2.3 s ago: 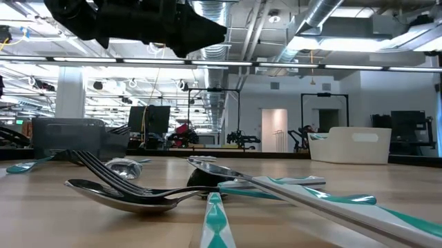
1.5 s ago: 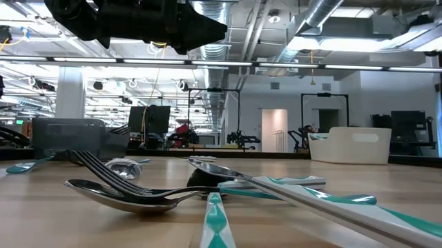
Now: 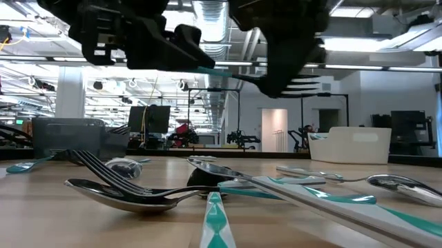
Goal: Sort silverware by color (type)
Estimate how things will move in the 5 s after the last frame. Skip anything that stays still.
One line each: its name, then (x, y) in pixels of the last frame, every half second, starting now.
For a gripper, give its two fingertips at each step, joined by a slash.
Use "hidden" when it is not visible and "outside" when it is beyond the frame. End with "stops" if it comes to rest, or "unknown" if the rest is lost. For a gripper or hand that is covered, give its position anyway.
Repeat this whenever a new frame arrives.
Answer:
teal-handled fork: (242, 78) (203, 76) (164, 75) (103, 102) (80, 132) (76, 139) stops
spoon with white and teal handle: (363, 183) (363, 183) (363, 183) (363, 183) (363, 183) (363, 183) (363, 183) (363, 183) (363, 183) (365, 178) (359, 171)
robot's left gripper: (212, 66)/(197, 67) (202, 82)/(202, 82) (143, 73)/(143, 73) (96, 102)/(96, 102) (83, 112)/(87, 112) (93, 102)/(105, 104) (128, 78)/(133, 77) (137, 89)/(142, 90) (150, 88)/(155, 89) stops
robot's right gripper: (273, 95)/(273, 96) (259, 96)/(260, 97) (258, 94)/(259, 93) (270, 95)/(271, 93) (269, 95)/(270, 92) (266, 97)/(267, 95) (253, 101)/(255, 101) (307, 134)/(313, 135) (330, 156)/(342, 159) (341, 186)/(349, 186) (362, 163)/(363, 163)

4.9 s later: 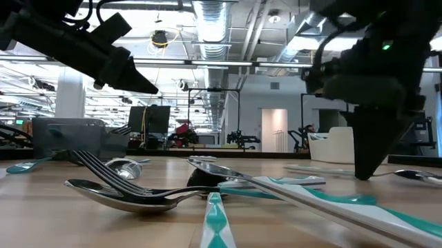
spoon with white and teal handle: (368, 174) (321, 162) (320, 163) (320, 143) (319, 115) (318, 93) hidden hidden hidden hidden hidden
robot's left gripper: (151, 90)/(156, 92) (151, 90)/(155, 93) (148, 96)/(152, 98) (147, 96)/(152, 99) (152, 99)/(158, 100) (154, 99)/(160, 99) (146, 109)/(152, 109) (146, 110)/(153, 110) (145, 114)/(152, 113) (133, 122)/(141, 123) (131, 124)/(139, 124)
robot's right gripper: (363, 177)/(363, 176) (326, 91)/(326, 91) (312, 136)/(314, 135) (316, 174)/(317, 171) (299, 140)/(299, 140) (318, 99)/(319, 99) (342, 134)/(346, 132) (287, 120)/(297, 121) (232, 131)/(240, 132) (200, 152)/(210, 153) (216, 161)/(219, 161)

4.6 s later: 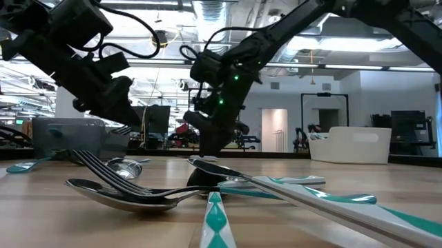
knife with white and teal handle: (199, 158) (198, 158) (191, 131) (180, 87) (182, 74) (182, 74) (178, 72) (171, 80) (149, 94) (96, 74) (42, 54)
robot's left gripper: (132, 123)/(139, 124) (131, 124)/(139, 125) (125, 127)/(132, 127) (151, 100)/(158, 97) (164, 72)/(170, 68) (172, 71)/(178, 66) (177, 64)/(177, 64) (176, 71)/(176, 71) (162, 96)/(162, 96) (133, 76)/(133, 76) (76, 40)/(76, 40)
robot's right gripper: (201, 156)/(211, 156) (214, 161)/(217, 160) (213, 159)/(217, 159) (194, 101)/(198, 103) (199, 99)/(203, 99) (199, 96)/(203, 96) (201, 103)/(204, 102) (198, 105)/(201, 105) (208, 123)/(212, 124) (210, 127)/(214, 128) (212, 131)/(216, 131)

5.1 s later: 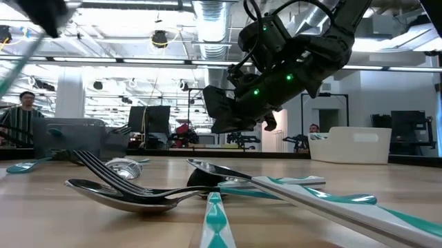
spoon with white and teal handle: (123, 167) (123, 167) (123, 167) (123, 167) (123, 167) (123, 167) (123, 167) (123, 167) (123, 167) (123, 167) (142, 166)
robot's left gripper: (58, 38)/(58, 38) (1, 28)/(1, 28) outside outside outside outside (98, 44)/(87, 33) (137, 81)/(138, 76) (133, 93)/(134, 90) (127, 101)/(129, 99) (122, 108)/(123, 107)
robot's right gripper: (213, 131)/(217, 132) (213, 131)/(217, 131) (212, 131)/(216, 132) (209, 132)/(213, 133) (207, 134)/(211, 135) (212, 132)/(216, 134) (265, 116)/(268, 117) (276, 122)/(280, 123) (219, 140)/(228, 142) (119, 141)/(143, 142) (138, 171)/(158, 168)

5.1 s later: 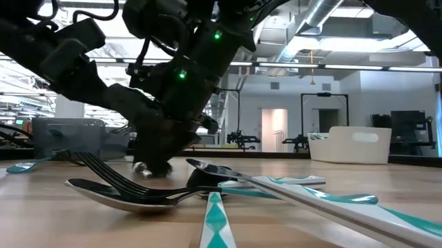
spoon with white and teal handle: (146, 166) (178, 166) (185, 127) (181, 120) (202, 159) (206, 167) (208, 167) (205, 149) (199, 122) (198, 114) (194, 90)
robot's left gripper: (122, 108)/(123, 107) (128, 101)/(126, 100) (143, 80)/(135, 76) (164, 115)/(156, 112) (171, 116)/(170, 116) (172, 117)/(170, 118) (172, 117)/(170, 119) (179, 105)/(171, 104) (172, 114)/(162, 113) (165, 119)/(164, 119) (181, 117)/(181, 117)
robot's right gripper: (149, 175)/(164, 172) (191, 177)/(192, 177) (191, 127)/(191, 128) (187, 121)/(187, 120) (197, 120)/(197, 120) (212, 154)/(221, 152) (224, 177)/(230, 174) (220, 152)/(221, 152) (215, 121)/(215, 121) (212, 113)/(212, 113) (242, 57)/(248, 54)

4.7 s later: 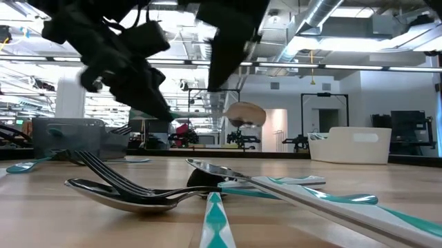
spoon with white and teal handle: (199, 115) (191, 73) (188, 46) (209, 46) (264, 75) (315, 99) (338, 125) (341, 139) (339, 142) stops
teal-handled fork: (113, 161) (113, 161) (113, 161) (113, 161) (113, 161) (113, 161) (113, 161) (113, 161) (113, 161) (114, 159) (116, 139)
robot's left gripper: (171, 120)/(170, 120) (187, 90)/(187, 89) (182, 52)/(181, 50) (182, 62)/(181, 58) (181, 94)/(182, 86) (177, 106)/(178, 98) (171, 121)/(172, 115) (160, 121)/(161, 115) (118, 152)/(119, 153) (112, 167)/(113, 169) (134, 137)/(134, 137)
robot's right gripper: (216, 94)/(218, 92) (241, 66)/(250, 67) (192, 31)/(200, 41) (192, 39)/(193, 41) (260, 72)/(261, 73) (320, 102)/(321, 101) (344, 115)/(346, 113) (342, 128)/(351, 120) (283, 98)/(296, 98) (277, 81)/(291, 84) (277, 78)/(292, 82)

